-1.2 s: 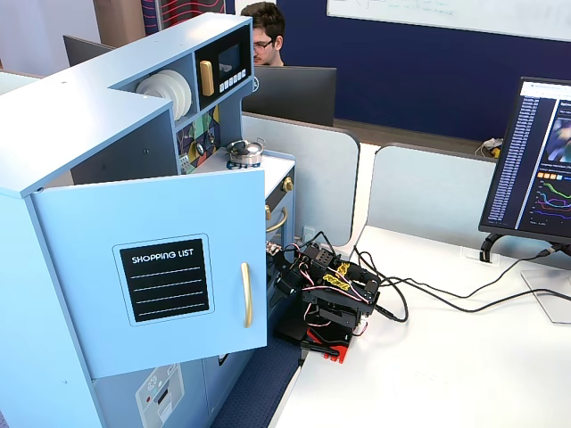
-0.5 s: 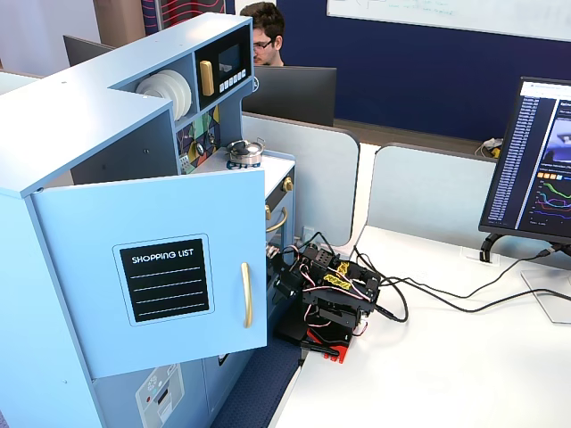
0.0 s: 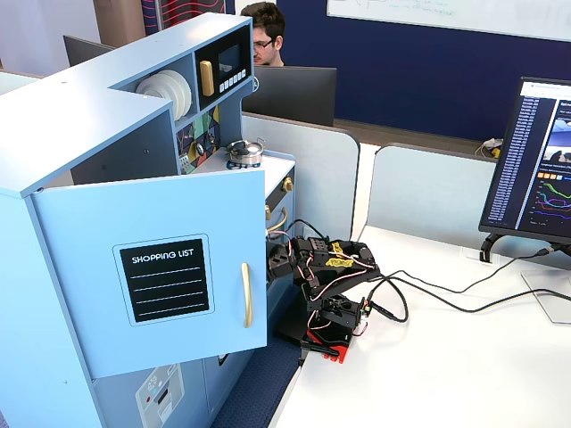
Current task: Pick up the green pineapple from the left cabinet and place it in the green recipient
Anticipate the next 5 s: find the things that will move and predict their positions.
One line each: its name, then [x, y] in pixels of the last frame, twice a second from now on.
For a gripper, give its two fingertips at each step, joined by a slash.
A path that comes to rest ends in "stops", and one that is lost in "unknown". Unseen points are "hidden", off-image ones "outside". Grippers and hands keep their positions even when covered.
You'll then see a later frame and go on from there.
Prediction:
black robot gripper: [225, 276]/[223, 283] [212, 276]/[211, 282] [195, 274]/[193, 284] [180, 270]/[178, 287] [169, 269]/[166, 289] [162, 272]/[160, 291] [159, 277]/[157, 291] [199, 256]/[196, 269] [221, 206]/[216, 219] [205, 172]/[199, 183] [193, 165]/[186, 177]

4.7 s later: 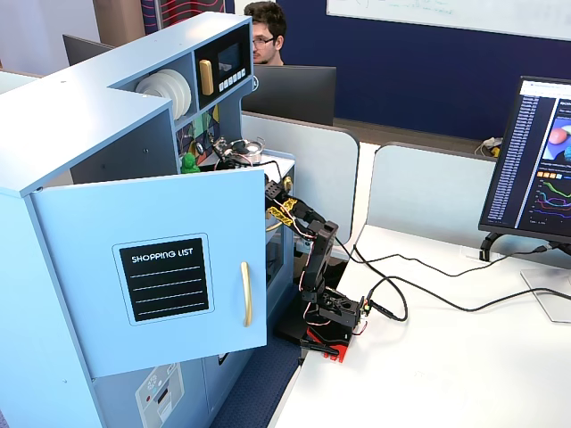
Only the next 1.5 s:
black robot gripper: [194, 166]/[187, 177] [192, 164]/[184, 177] [196, 176]/[188, 190] [222, 241]/[217, 250]

